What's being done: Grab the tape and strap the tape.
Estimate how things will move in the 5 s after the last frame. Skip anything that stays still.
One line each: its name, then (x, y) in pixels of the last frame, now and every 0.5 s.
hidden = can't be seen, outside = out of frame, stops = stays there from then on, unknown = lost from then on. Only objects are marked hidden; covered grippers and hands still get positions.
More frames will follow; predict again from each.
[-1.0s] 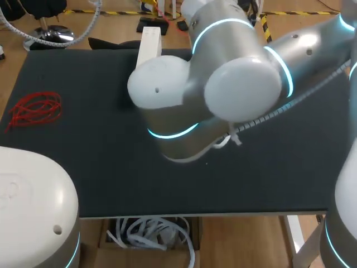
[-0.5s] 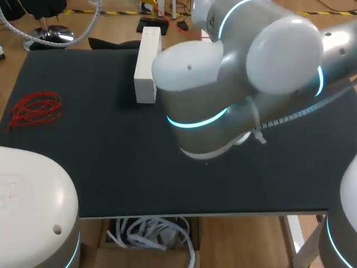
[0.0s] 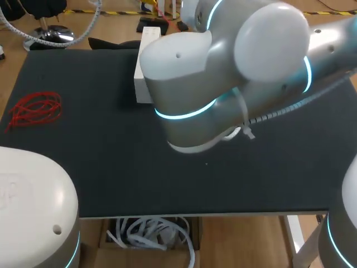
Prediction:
robot's right gripper: outside outside outside (182, 0) (176, 2) (168, 0) (162, 0) outside outside outside outside

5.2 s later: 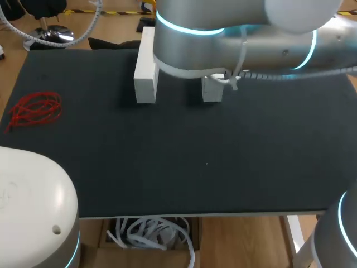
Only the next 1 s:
robot's left gripper: outside (128, 22) (82, 66)

